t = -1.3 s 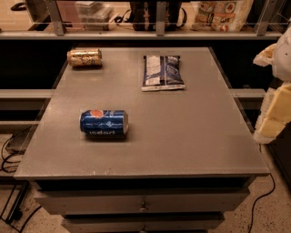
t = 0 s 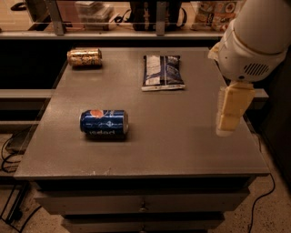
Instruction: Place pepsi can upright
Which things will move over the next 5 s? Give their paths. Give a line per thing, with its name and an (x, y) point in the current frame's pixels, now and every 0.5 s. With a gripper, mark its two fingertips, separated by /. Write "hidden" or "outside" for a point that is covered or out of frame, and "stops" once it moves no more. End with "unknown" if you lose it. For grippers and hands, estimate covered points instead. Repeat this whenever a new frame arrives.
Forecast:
robot gripper with yellow fingers: (223, 133)/(211, 55) (214, 133)/(200, 55) (186, 130)/(169, 55) (169, 129)/(155, 54) (151, 127)/(141, 54) (131, 129)/(124, 56) (110, 139)/(106, 66) (95, 148)/(94, 76) (100, 154)/(97, 84) (108, 154)/(103, 90) (108, 139)/(105, 110)

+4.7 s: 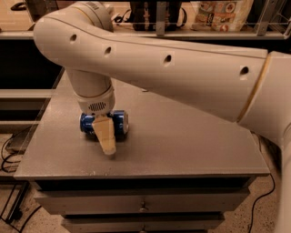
blue pepsi can: (104, 122) (102, 120) (95, 114) (91, 110) (90, 109) (86, 105) (91, 100) (95, 101) (96, 104) (95, 108) (95, 112)
robot gripper with yellow fingers: (110, 152)/(105, 92) (106, 136)/(103, 108) (101, 128)/(98, 101) (96, 125)/(94, 97) (94, 125)/(90, 92) (86, 121)/(88, 90) (89, 117)/(96, 86) (92, 117)/(102, 88) (92, 119)/(103, 91) (91, 123)/(101, 95) (91, 127)/(100, 100)

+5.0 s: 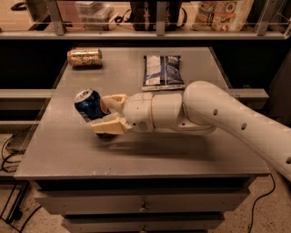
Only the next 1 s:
blue pepsi can: (95, 112) (75, 115) (64, 116)
robot gripper with yellow fingers: (91, 127)/(100, 100) (91, 150)/(109, 98) (90, 157)/(111, 98)

